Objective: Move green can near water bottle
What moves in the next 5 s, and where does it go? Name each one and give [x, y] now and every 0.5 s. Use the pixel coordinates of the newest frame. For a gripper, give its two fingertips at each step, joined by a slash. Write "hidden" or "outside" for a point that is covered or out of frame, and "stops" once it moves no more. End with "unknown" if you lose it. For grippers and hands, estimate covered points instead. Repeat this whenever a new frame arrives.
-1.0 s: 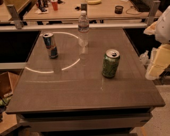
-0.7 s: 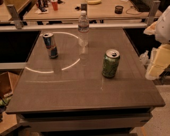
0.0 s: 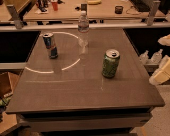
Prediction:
robot gripper with cream fingers: [151, 82]/[159, 41] [148, 88]/[161, 52] [144, 92]/[158, 58] [149, 91]/[163, 57] [149, 90]/[165, 57] [138, 90]/[153, 57] [126, 91]/[141, 57] [116, 88]/[135, 57] [106, 85]/[129, 57] [101, 83]/[123, 56] [100, 78]/[121, 52]

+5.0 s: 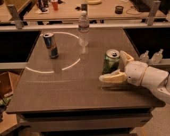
green soda can: [111, 64] [111, 62] [112, 61] [112, 59] [112, 55] [111, 51] [112, 45] [113, 38] [111, 34] [107, 34] [103, 34]
robot gripper with cream fingers: [100, 78]/[121, 52] [101, 72]/[119, 52] [102, 66]/[117, 52] [103, 61]/[116, 51] [103, 57]/[116, 48] [103, 53]/[116, 45] [104, 46]/[116, 39] [105, 39]/[116, 32] [104, 34]/[115, 29] [100, 34]/[111, 29] [96, 34]/[107, 29]

